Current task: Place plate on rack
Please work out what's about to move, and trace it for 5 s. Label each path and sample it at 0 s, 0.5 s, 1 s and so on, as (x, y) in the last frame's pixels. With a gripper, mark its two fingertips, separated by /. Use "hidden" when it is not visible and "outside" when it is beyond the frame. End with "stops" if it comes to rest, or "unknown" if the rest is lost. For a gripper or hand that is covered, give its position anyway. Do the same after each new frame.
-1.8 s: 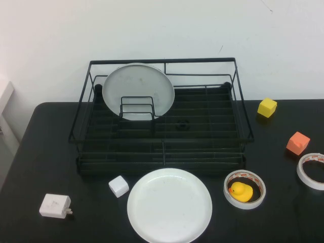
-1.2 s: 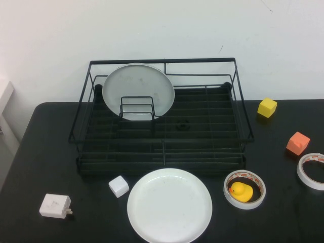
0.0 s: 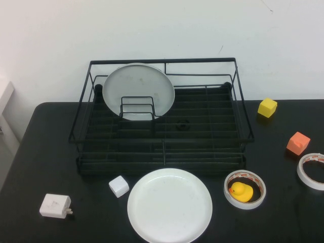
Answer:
robot's left gripper: outside outside outside outside outside (10, 178)/(10, 178) (91, 231)/(91, 231) (112, 201)/(113, 201) (50, 192)/(50, 192) (23, 200)/(23, 200) (21, 196)/(21, 196)
robot's right gripper: outside outside outside outside outside outside outside (284, 228)/(284, 228) (212, 217)/(212, 217) (203, 205)/(213, 209) (198, 206)/(209, 212)

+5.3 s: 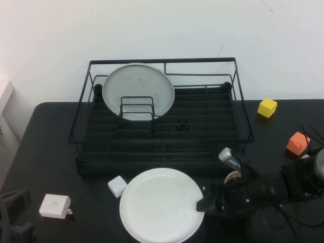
white plate: (162, 206) (157, 205) (153, 181) (131, 183) (111, 187) (109, 186) (96, 151) (70, 90) (98, 88) (120, 75) (128, 77)
white tape roll: (244, 189) (241, 188) (246, 195) (248, 198) stops
robot's left gripper: (22, 198)/(22, 198) (30, 202)/(30, 202) (60, 178)/(71, 169) (64, 193)/(89, 181) (65, 203)/(71, 203) (61, 201)/(66, 201) (62, 207)/(68, 207) (10, 98)/(17, 101) (59, 77)/(64, 82) (91, 45)/(94, 50) (105, 52)/(107, 56)
robot's right gripper: (198, 210)/(202, 212) (195, 205)/(195, 205) (197, 154)/(198, 154) (175, 169)/(175, 169) (169, 166)/(170, 166) (159, 157)/(164, 152) (177, 149)/(177, 143) (239, 148)/(239, 147) (307, 190)/(307, 190) outside outside

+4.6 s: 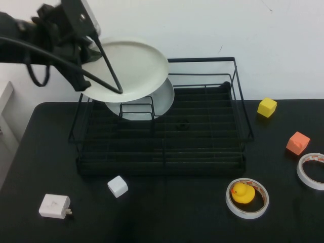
white plate: (123, 71) (130, 78) (134, 87) (131, 100) stops
robot's left gripper: (94, 49)/(96, 54) (108, 55)/(110, 59) (114, 65)/(115, 69) (113, 66)/(119, 79) (101, 35)/(115, 51) (70, 4)/(71, 4) (37, 43)/(37, 43) (9, 150)/(9, 150) (8, 153)/(8, 153) outside outside

